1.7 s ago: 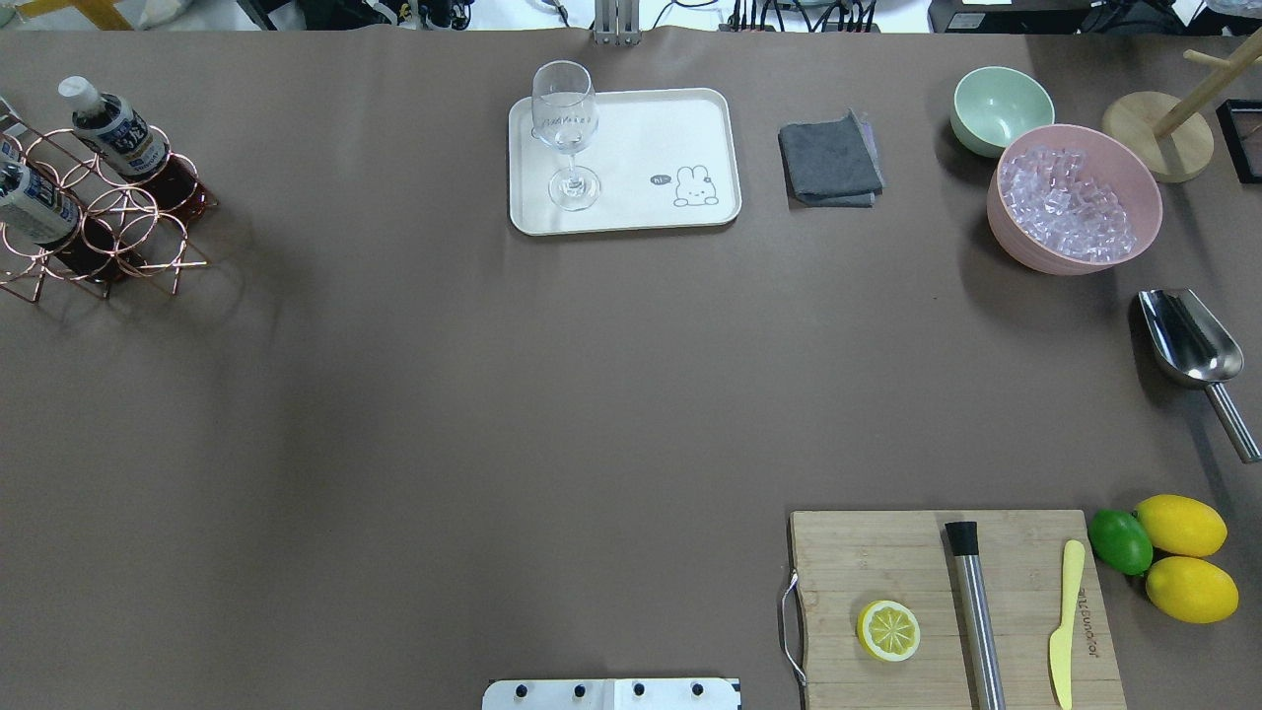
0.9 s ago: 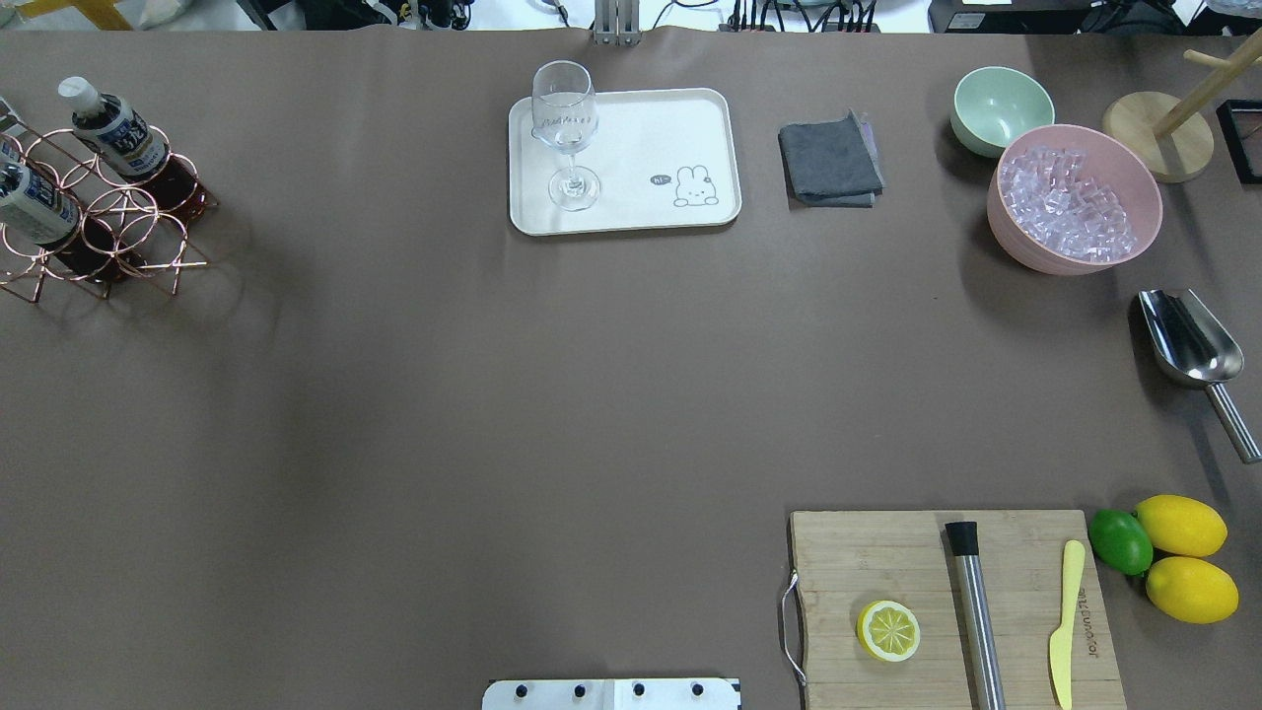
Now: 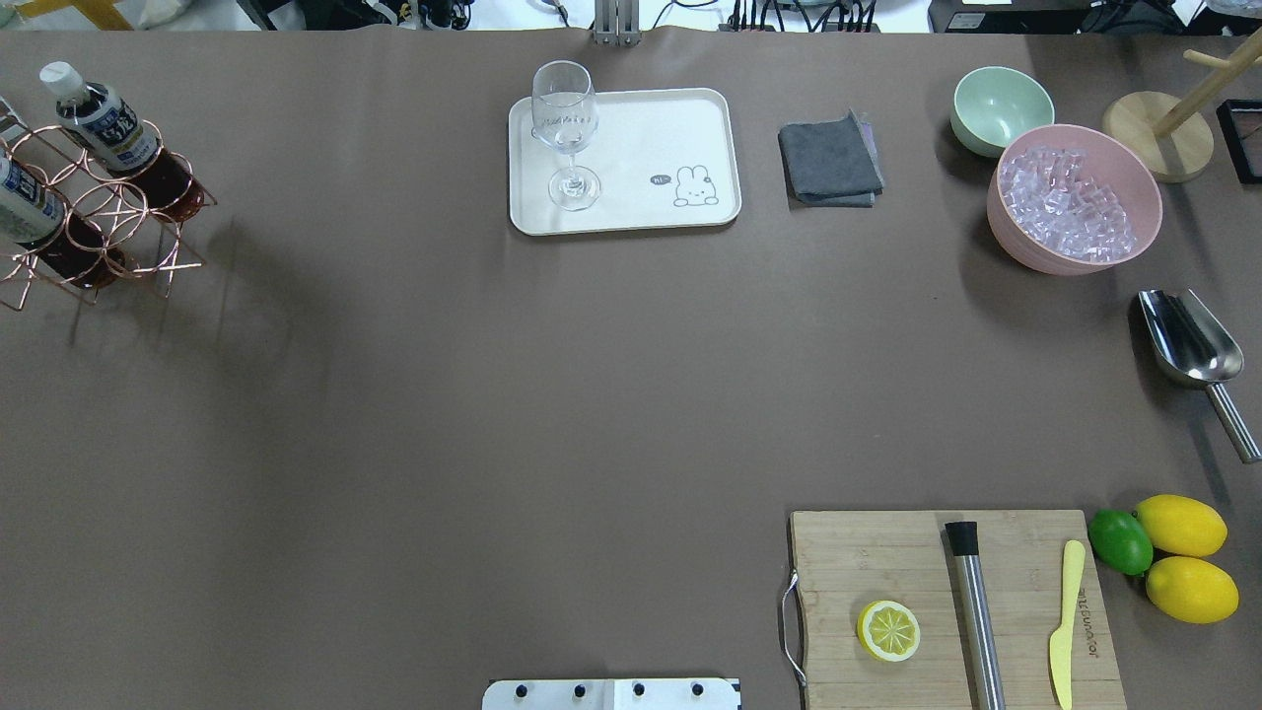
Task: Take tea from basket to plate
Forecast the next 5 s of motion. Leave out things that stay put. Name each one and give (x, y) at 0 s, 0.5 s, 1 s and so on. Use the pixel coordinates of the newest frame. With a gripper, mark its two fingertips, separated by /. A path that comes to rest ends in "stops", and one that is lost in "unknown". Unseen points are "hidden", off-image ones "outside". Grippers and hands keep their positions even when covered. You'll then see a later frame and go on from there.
copper wire basket: (85, 207) (94, 213) (127, 223) (170, 228) (228, 252) (291, 267) (380, 265) (476, 326) (550, 352) (582, 371) (592, 387)
tea bottle with white cap: (128, 146) (142, 149) (192, 161) (260, 180) (325, 205) (387, 218) (469, 208) (558, 262) (630, 286) (660, 305) (667, 323)
tea bottle with white cap: (43, 217) (47, 221) (93, 234) (146, 240) (207, 260) (271, 276) (369, 281) (472, 345) (549, 375) (582, 395) (591, 412)
tea bottle with white cap: hidden hidden (32, 165) (91, 149) (159, 166) (220, 183) (297, 199) (385, 274) (452, 299) (485, 318) (500, 334)
robot's left gripper: outside outside outside (37, 66)/(29, 89) (120, 81)/(112, 105) (196, 91)/(191, 117) (300, 116)/(299, 142) (424, 177)/(426, 203) (516, 218)/(519, 244) (577, 277)/(580, 303) (581, 280)/(584, 306)
robot's right gripper: outside outside outside outside outside outside outside outside outside outside (1232, 251)/outside

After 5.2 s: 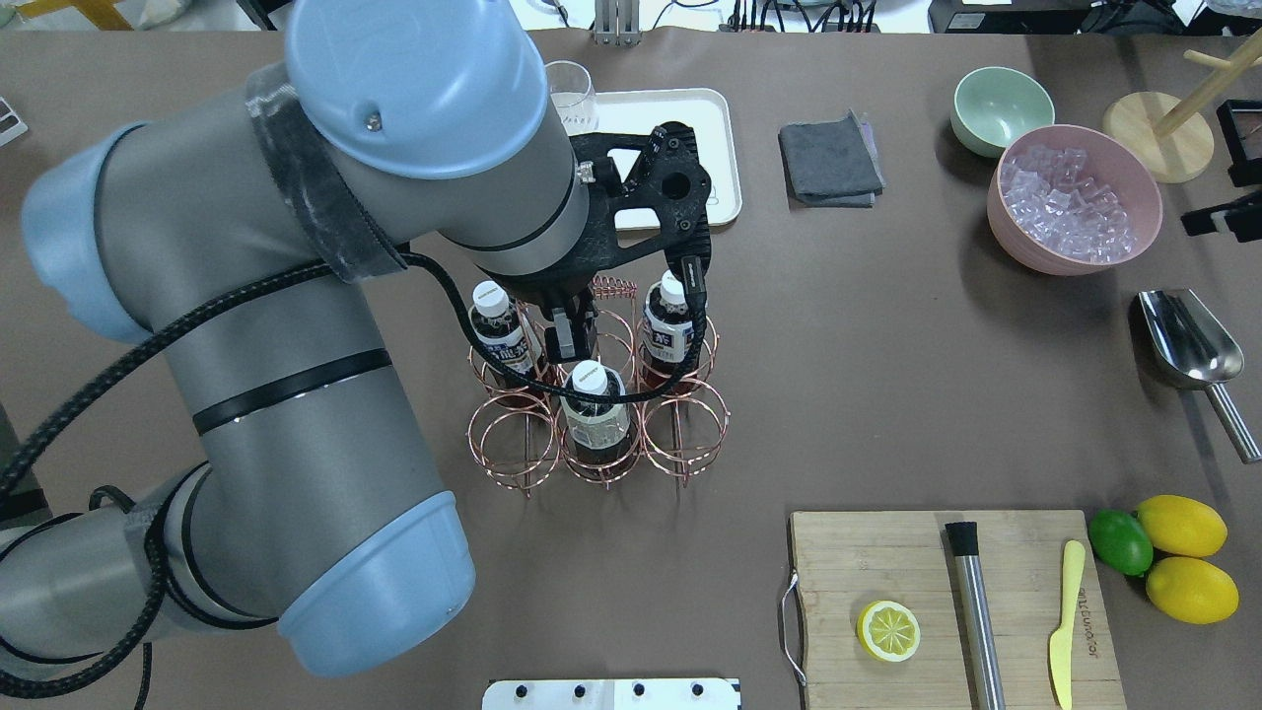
robot's right gripper: (1186, 226)/(1228, 180) (1039, 190)/(1089, 145) (912, 214)/(965, 160) (824, 222)/(883, 172) (792, 226)/(852, 185) (747, 270)/(807, 230) (721, 283)/(782, 240) (681, 294)/(746, 248) (667, 297)/(733, 249) (652, 299)/(718, 251) (650, 298)/(703, 260)

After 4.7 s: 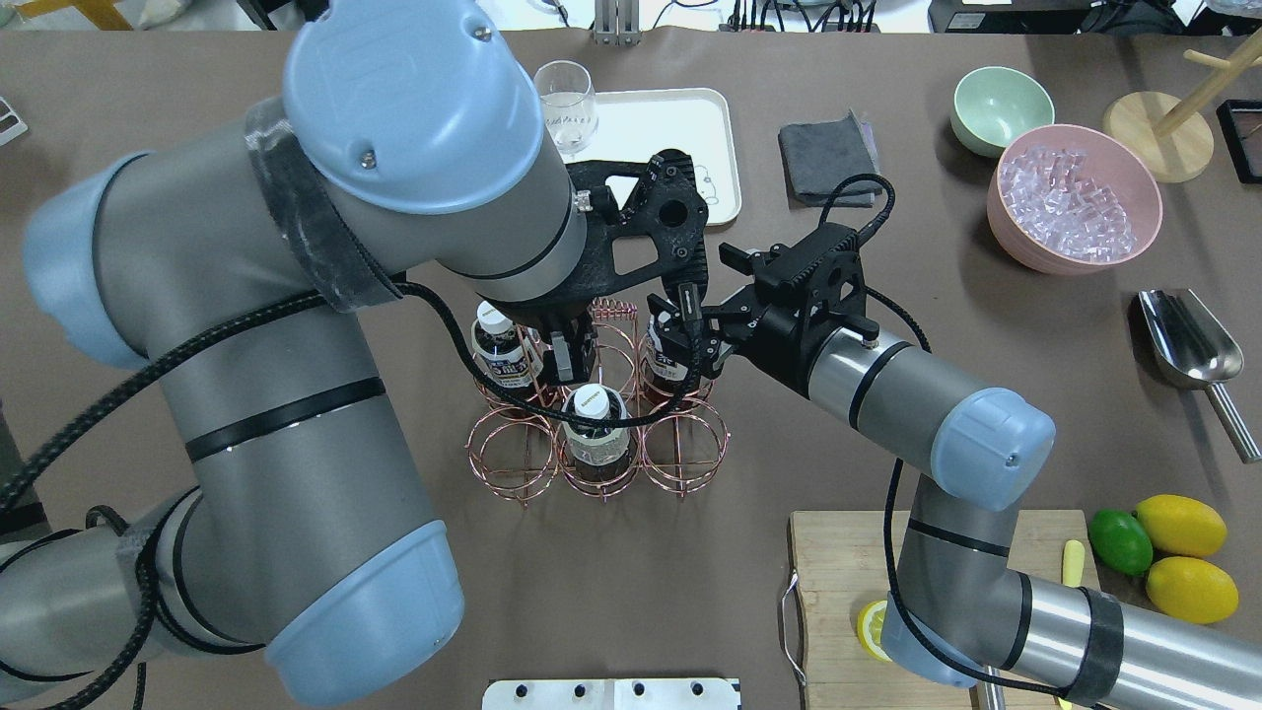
copper wire basket: (597, 404) (597, 406) (597, 406) (595, 406) (588, 412) (592, 393) (596, 373) (590, 355) (549, 324) (427, 250) (311, 237)
tea bottle with white cap: (674, 347) (674, 349) (674, 349) (675, 347) (678, 349) (730, 304) (783, 257) (838, 206) (829, 132) (760, 55) (729, 67)
tea bottle with white cap: (597, 432) (597, 434) (596, 434) (593, 434) (584, 440) (588, 419) (592, 398) (586, 382) (544, 354) (416, 269) (286, 254)
tea bottle with white cap: (505, 353) (505, 355) (505, 355) (503, 355) (503, 357) (500, 344) (497, 331) (489, 313) (454, 284) (332, 200) (216, 190)
robot's left gripper: (586, 313)/(588, 339) (584, 315)/(586, 341) (582, 316)/(585, 341) (582, 315)/(584, 341) (581, 314)/(583, 339) (579, 310)/(582, 335) (566, 286)/(569, 311) (547, 261)/(550, 286) (491, 201)/(492, 226) (335, 109)/(336, 134) (107, 51)/(110, 75)
robot's right gripper: (649, 300)/(715, 252) (652, 298)/(693, 269) (651, 305)/(689, 277) (655, 297)/(679, 280) (660, 291)/(685, 273) (680, 288)/(705, 268) (750, 222)/(776, 202) (846, 124)/(871, 105) (826, 43)/(850, 27) outside (680, 7)/outside

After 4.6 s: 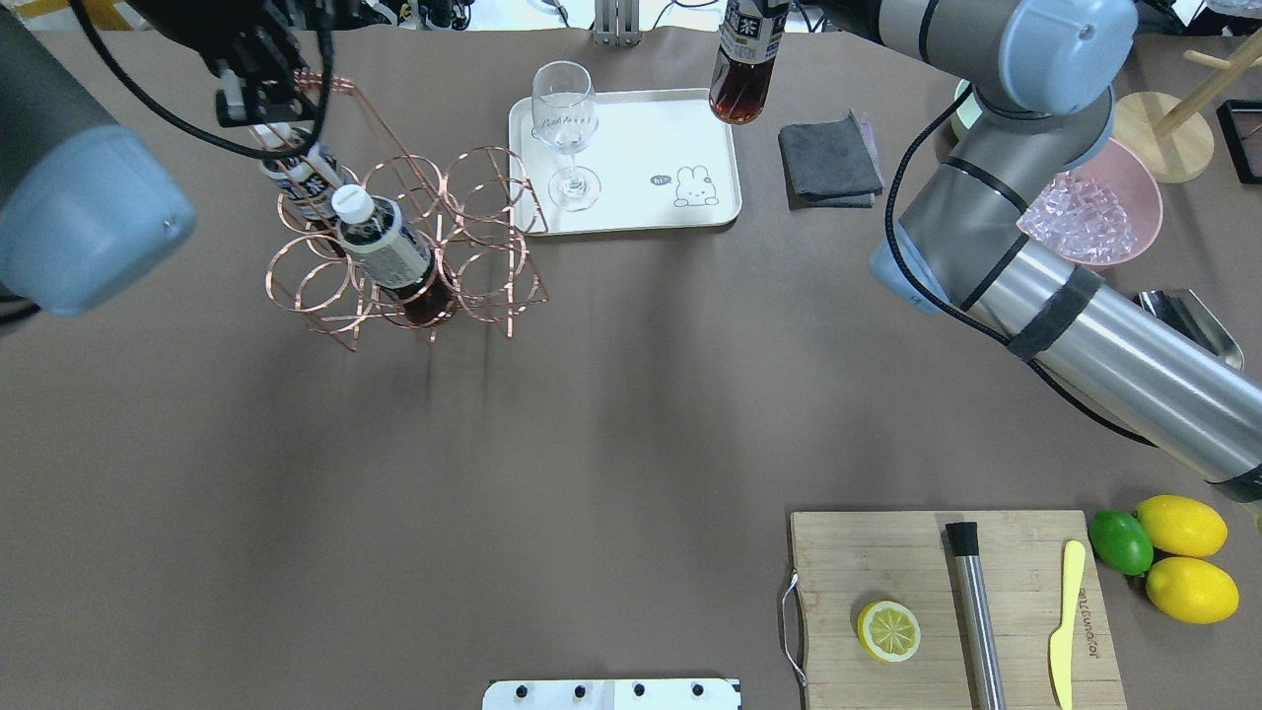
copper wire basket: (408, 239) (295, 236) (181, 234) (101, 232) (95, 229) (89, 226) stops
tea bottle with white cap: (749, 43) (725, 71) (701, 99) (684, 119) stops
tea bottle with white cap: (396, 256) (267, 253) (138, 251) (47, 248) (39, 245) (31, 242) stops
tea bottle with white cap: (313, 187) (199, 191) (85, 195) (6, 197) stops
robot's left gripper: (306, 96)/(306, 121) (68, 46)/(72, 69) outside outside outside outside outside stops
robot's right gripper: outside (675, 18)/(700, 6) (661, 43)/(686, 32) (664, 53)/(688, 42) (662, 59)/(685, 48) (644, 67)/(700, 41) (657, 60)/(726, 26) (784, 127)/(861, 96) (995, 188)/(1077, 179) outside outside

